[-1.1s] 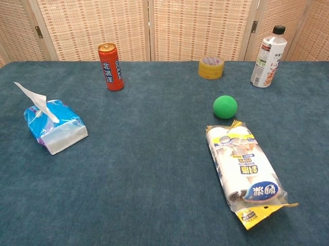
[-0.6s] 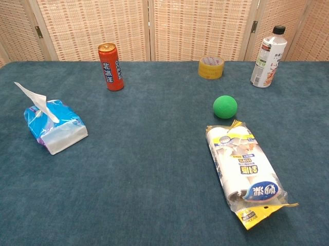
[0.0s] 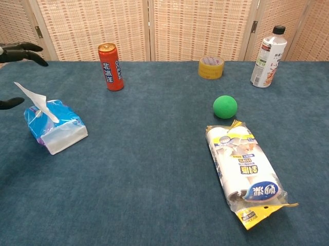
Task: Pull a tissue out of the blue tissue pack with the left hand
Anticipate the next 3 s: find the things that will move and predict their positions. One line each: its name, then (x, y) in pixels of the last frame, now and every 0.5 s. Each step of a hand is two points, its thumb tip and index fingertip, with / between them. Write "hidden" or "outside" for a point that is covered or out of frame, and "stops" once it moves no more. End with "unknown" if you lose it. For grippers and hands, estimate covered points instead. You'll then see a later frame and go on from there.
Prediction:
white tissue: (41, 103) (41, 103) (36, 98) (32, 71) (32, 39) hidden (7, 149)
blue tissue pack: (56, 127) (56, 127) (55, 127) (53, 129) (51, 132) stops
left robot hand: (24, 99)/(48, 65) (40, 104)/(55, 91) (34, 89)/(41, 88) (26, 76)/(35, 74) outside outside outside

